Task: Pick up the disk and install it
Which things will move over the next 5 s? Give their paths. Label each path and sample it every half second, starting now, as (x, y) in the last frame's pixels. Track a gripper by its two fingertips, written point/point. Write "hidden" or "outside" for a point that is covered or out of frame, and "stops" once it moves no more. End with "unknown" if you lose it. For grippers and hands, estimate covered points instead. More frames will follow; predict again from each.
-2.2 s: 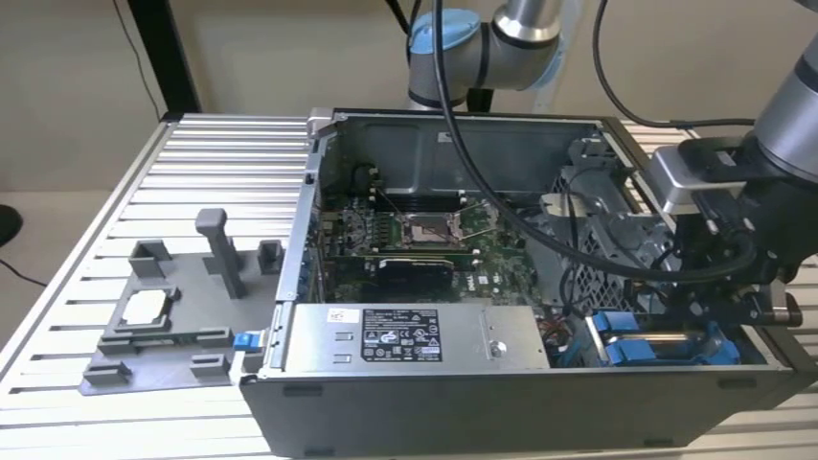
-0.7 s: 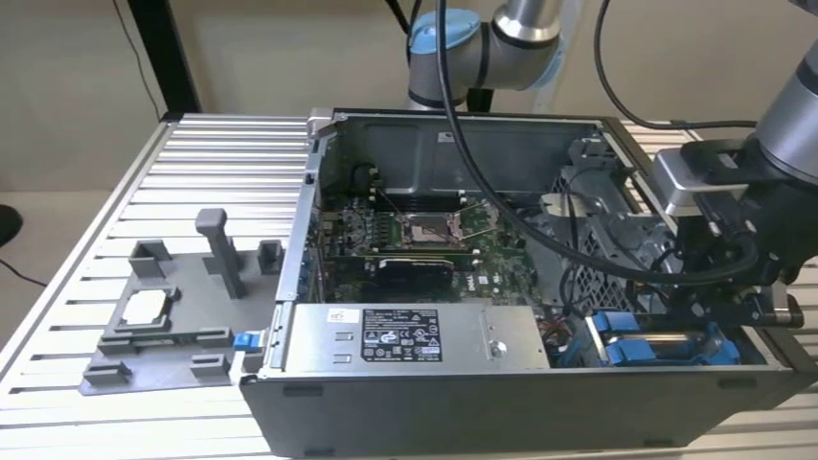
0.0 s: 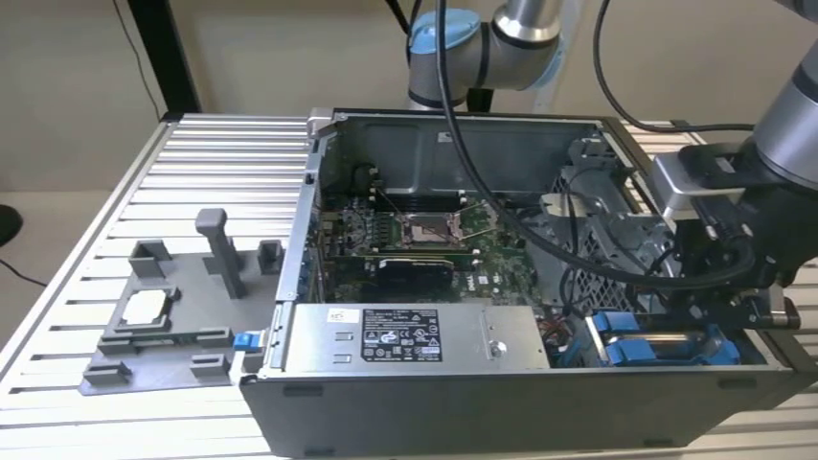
gripper: (683, 312)/(683, 312) (682, 313)/(682, 313) (681, 314)/(681, 314) (681, 314)/(681, 314) (681, 314)/(681, 314) (680, 315)/(680, 315) (680, 315)/(680, 315) (668, 270)/(707, 351) (671, 266)/(711, 347) (680, 254)/(723, 336) (693, 300)/(693, 300)

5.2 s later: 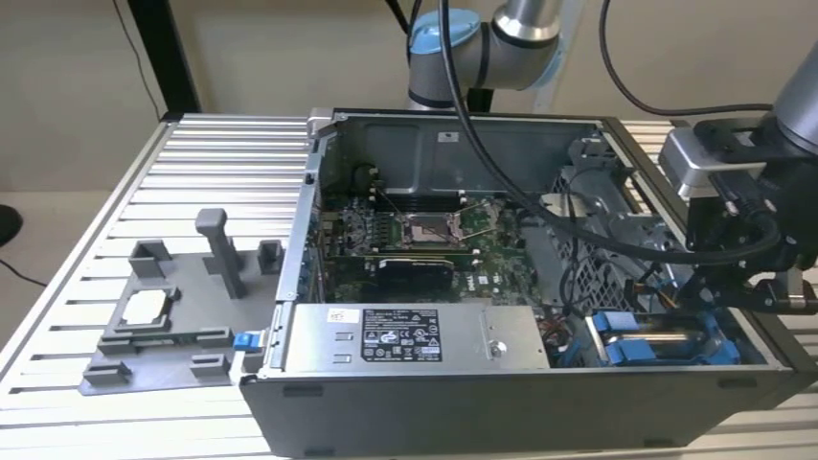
gripper: (694, 300)/(694, 300) (694, 300)/(694, 300) (696, 298)/(696, 298) (696, 298)/(696, 298) (696, 298)/(696, 298) (696, 297)/(696, 297) (693, 291)/(693, 291) (696, 291)/(696, 291) (700, 294)/(700, 294) (703, 297)/(703, 297) (697, 251)/(736, 342)

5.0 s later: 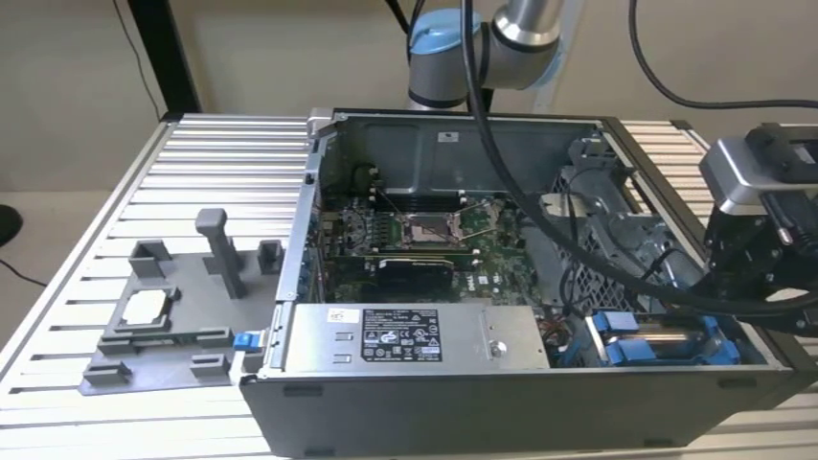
gripper: (697, 251)/(736, 342) (699, 241)/(734, 332) (709, 291)/(709, 291) (708, 246)/(741, 340) (713, 250)/(747, 343) (715, 251)/(747, 343) (713, 246)/(740, 337) (712, 242)/(736, 333) (715, 244)/(737, 336) (712, 247)/(733, 341) (708, 246)/(728, 340)

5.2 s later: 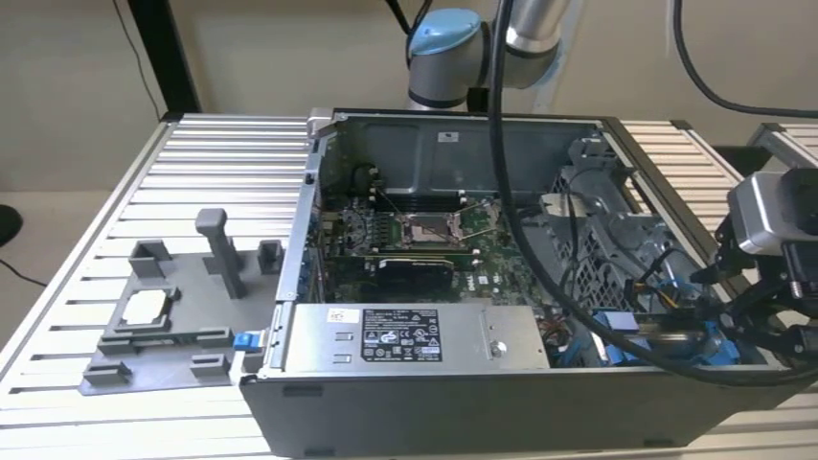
gripper: (707, 247)/(727, 340) (704, 249)/(724, 342) (700, 244)/(719, 334) (698, 238)/(715, 328) (698, 237)/(715, 326) (697, 236)/(714, 325) (697, 233)/(713, 321) (695, 276)/(695, 276) (694, 276)/(694, 276) (694, 273)/(694, 273) (688, 267)/(688, 267)

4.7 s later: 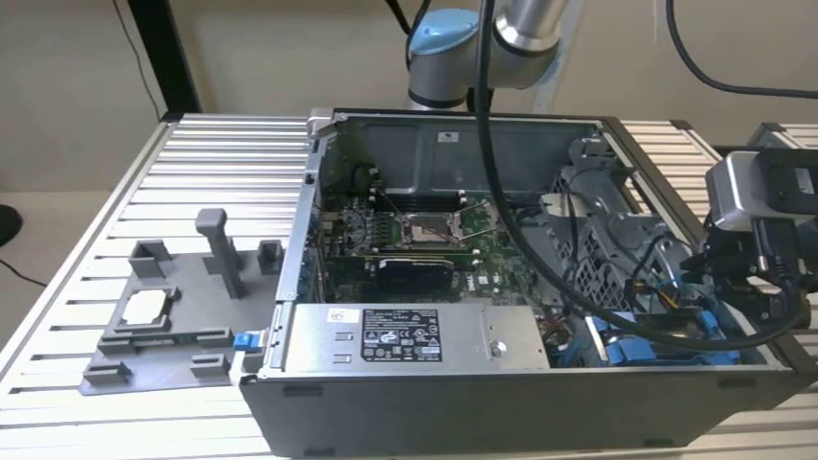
black drive cable with connector: (660, 272) (655, 272) (650, 272) (646, 272) (642, 273) (640, 277) (640, 279) stops
gripper: (693, 270)/(693, 270) (682, 267)/(682, 267) (667, 269)/(667, 269) (656, 269)/(656, 269) (650, 271)/(650, 271) (647, 277)/(647, 277) (647, 290)/(647, 290) (649, 304)/(649, 304) (650, 304)/(650, 304) (654, 296)/(654, 296) (658, 296)/(658, 296)

